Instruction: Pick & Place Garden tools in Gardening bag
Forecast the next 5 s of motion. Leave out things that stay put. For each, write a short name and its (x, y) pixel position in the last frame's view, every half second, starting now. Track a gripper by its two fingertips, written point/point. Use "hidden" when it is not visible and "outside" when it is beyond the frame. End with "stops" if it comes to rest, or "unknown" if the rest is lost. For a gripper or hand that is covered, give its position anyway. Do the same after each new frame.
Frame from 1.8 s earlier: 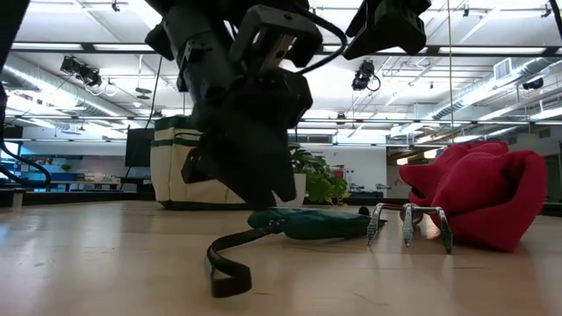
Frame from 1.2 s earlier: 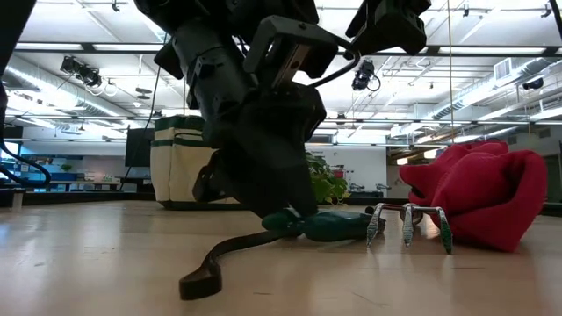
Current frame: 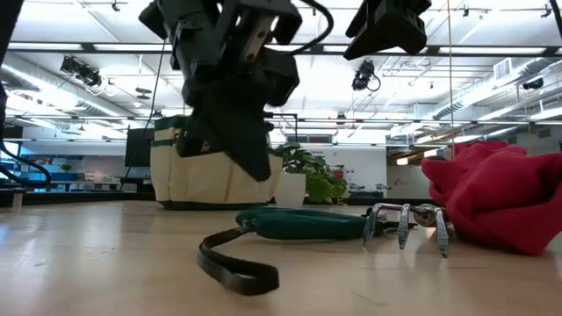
green pruning shears: (316, 224) (316, 224) (316, 224) (316, 224) (316, 224) (316, 225) (314, 219) (263, 218) (256, 122) (230, 65) (205, 32)
robot's left gripper: (264, 175)/(264, 175) (274, 179)/(287, 162) (274, 188)/(293, 165) (265, 212)/(285, 193) (266, 236)/(286, 219) (258, 250)/(274, 240) (241, 262)/(245, 260) (218, 221)/(221, 220) (210, 124)/(212, 123) (197, 58)/(199, 58) (169, 33)/(172, 33)

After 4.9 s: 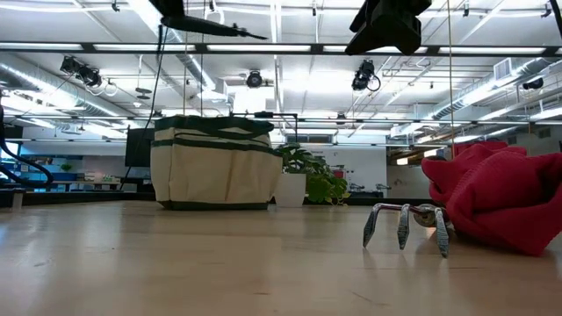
green pruning shears: (210, 28) (186, 49) (199, 65) (211, 91) (215, 101) (219, 111) (216, 118) hidden hidden hidden hidden
robot's left gripper: (180, 29)/(182, 29) (158, 56)/(161, 55) (179, 75)/(182, 73) (194, 101)/(197, 100) (195, 115)/(198, 114) (197, 125)/(199, 124) (192, 133)/(195, 132) (195, 129)/(198, 127) (179, 133)/(183, 132) (183, 122)/(195, 120) (210, 68)/(220, 54)

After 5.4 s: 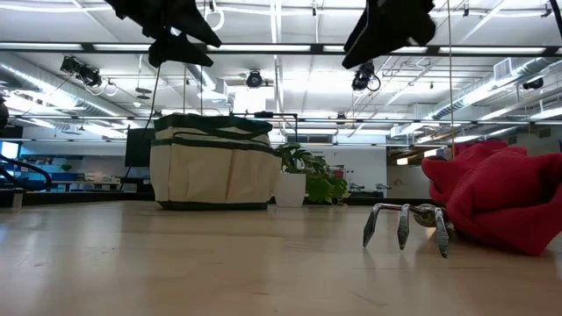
red gardening gloves: (499, 196) (499, 196) (499, 196) (499, 196) (499, 196) (498, 197) (497, 198) (497, 198) (487, 150) (436, 107) (374, 66)
robot's right gripper: (344, 65)/(345, 50) (430, 81)/(423, 91) (537, 43)/(547, 72) (534, 105)/outside (483, 132)/(514, 165) (459, 140)/(487, 169) (456, 167)/(485, 199) (474, 186)/(476, 188) (458, 139)/(459, 141) (410, 61)/(411, 62) (344, 13)/(344, 14)

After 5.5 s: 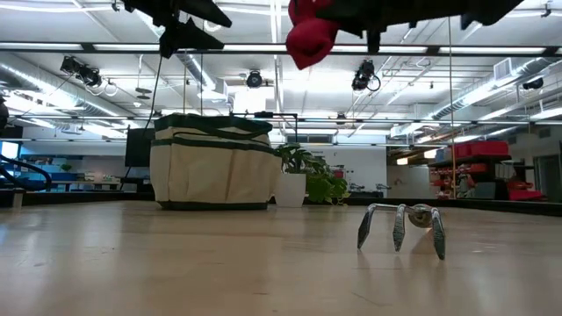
red gardening gloves: (313, 26) (282, 21) (258, 15) (250, 11) (243, 10) (243, 11) (244, 13) (244, 15) (237, 20) (229, 27) (220, 52)
robot's left gripper: (223, 46)/(231, 25) (231, 30)/(235, 6) (233, 24)/outside (235, 18)/outside (235, 16)/outside (250, 20)/outside (250, 11)/(252, 1) (251, 10)/(251, 7) (248, 20)/(249, 18) (227, 30)/(228, 28) (211, 58)/(212, 58)
robot's right gripper: (315, 15)/(315, 16) (270, 13)/(271, 13) outside outside outside outside outside outside (250, 3)/(253, 12) (252, 28)/(259, 36) (253, 29)/(260, 37)

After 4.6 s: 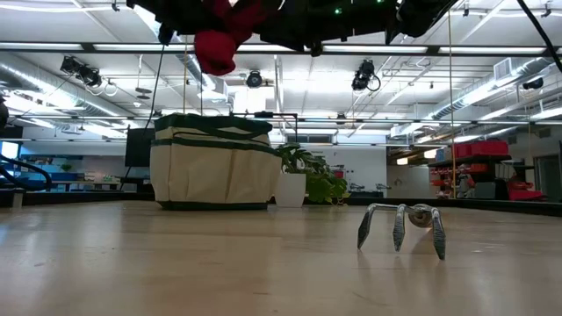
red gardening gloves: (227, 28) (218, 58) (215, 82) (219, 110) (220, 120) (221, 110) stops
robot's left gripper: (225, 32)/(226, 30) (210, 59)/(212, 58) (209, 88)/(211, 88) (213, 124)/(214, 123) (216, 145)/(217, 144) (210, 137)/(214, 133) (208, 131)/(213, 123) (196, 106)/(199, 93) (189, 104)/(192, 93) (190, 89)/(193, 76) (190, 89)/(193, 76)
robot's right gripper: (253, 29)/(260, 37) (253, 28)/(261, 36) (256, 19)/(263, 27) (256, 18)/(263, 26) (256, 19)/(263, 27) (256, 23)/(263, 30) (256, 23)/(263, 31) (256, 25)/(263, 32) (256, 27)/(263, 34) (272, 71)/(273, 77) (370, 95)/(351, 107)

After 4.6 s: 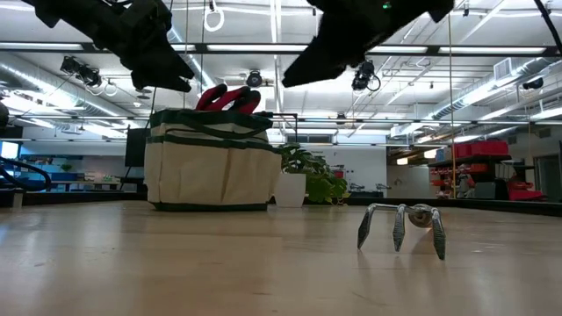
hand rake with wooden handle: (408, 224) (408, 224) (408, 224) (408, 224) (405, 222) (396, 218) (366, 182) (315, 111) (260, 29) (250, 8) (251, 4)
robot's right gripper: (282, 75)/(281, 82) (404, 91)/(376, 106) (445, 115)/(408, 120) (451, 184)/(412, 179) (449, 223)/(411, 214) (438, 228)/(418, 222) (413, 213)/(407, 212) (313, 92)/(310, 93) (253, 28)/(253, 30) outside outside/(251, 1)

